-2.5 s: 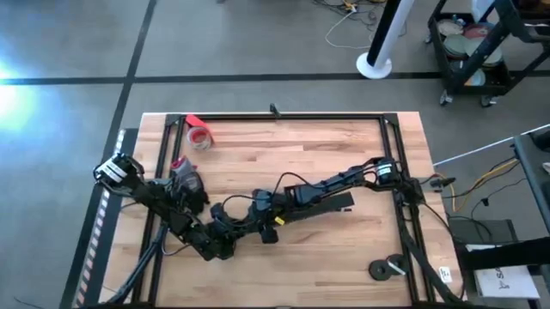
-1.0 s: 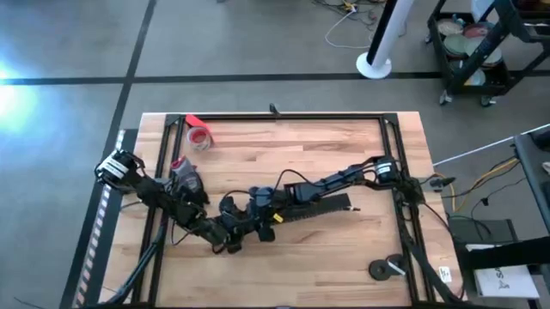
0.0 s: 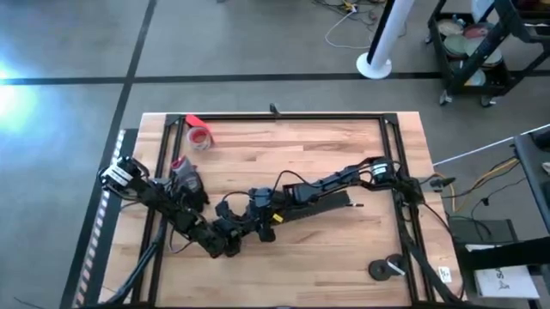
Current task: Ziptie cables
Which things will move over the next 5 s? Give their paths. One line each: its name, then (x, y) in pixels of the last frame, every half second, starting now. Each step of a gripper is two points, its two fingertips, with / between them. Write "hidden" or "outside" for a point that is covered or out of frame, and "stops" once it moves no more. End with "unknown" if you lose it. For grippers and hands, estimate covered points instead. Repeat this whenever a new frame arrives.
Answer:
left gripper: (253, 222)/(253, 226) (253, 222)/(253, 226) (252, 221)/(253, 227) (241, 215)/(245, 228) (234, 212)/(240, 229) (239, 218)/(243, 234) (242, 219)/(247, 235) (245, 219)/(251, 235) (247, 224)/(249, 230) stops
right gripper: (251, 220)/(252, 223) (248, 220)/(250, 225) (243, 210)/(249, 227) (281, 200)/(286, 216) (316, 192)/(321, 207) (338, 191)/(342, 206) (342, 192)/(345, 207) (339, 194)/(342, 208) (341, 194)/(344, 207) (340, 195)/(344, 206) (337, 198)/(340, 209)

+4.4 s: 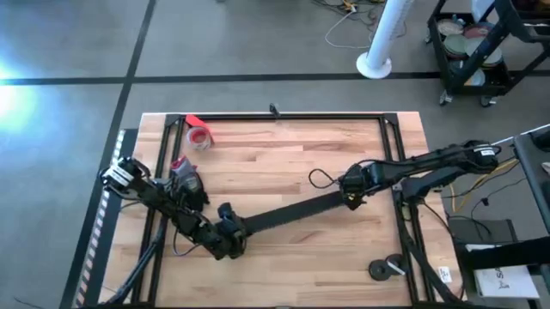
right gripper: (341, 194)/(345, 205) (337, 198)/(341, 209) (334, 201)/(337, 212) (331, 204)/(334, 214) (333, 205)/(335, 213) stops

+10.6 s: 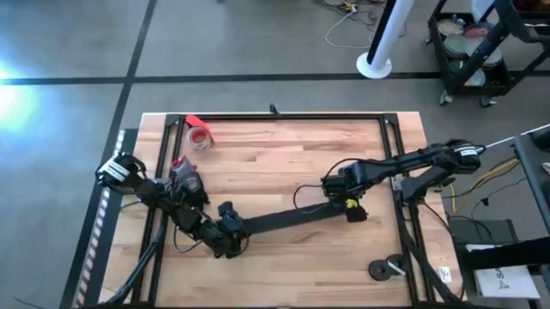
left gripper: (247, 225)/(248, 228) (248, 225)/(249, 228) (248, 225)/(249, 228) (249, 225)/(249, 228) (249, 224)/(250, 227) (248, 224)/(249, 227) (248, 224)/(249, 227) (243, 221)/(244, 226) (229, 213)/(233, 229) (270, 209)/(272, 222) (310, 206)/(312, 216)

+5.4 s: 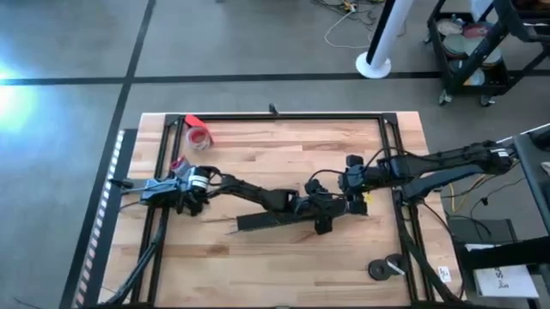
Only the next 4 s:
long black cable sleeve: (291, 215) (281, 216) (247, 221) stops
thin cable bundle: (295, 217) (285, 218) (253, 223) stops
left gripper: (342, 203)/(344, 210) (333, 207)/(333, 210) (301, 215)/(301, 219) (299, 214)/(299, 217) (300, 214)/(300, 218) (300, 213)/(301, 216) (302, 209)/(303, 216) (306, 203)/(308, 218) (305, 203)/(308, 217)
right gripper: (337, 195)/(339, 210) (334, 197)/(337, 213) (321, 203)/(322, 215) (311, 200)/(312, 214) (301, 205)/(304, 220) (300, 206)/(302, 219) (298, 208)/(301, 217) stops

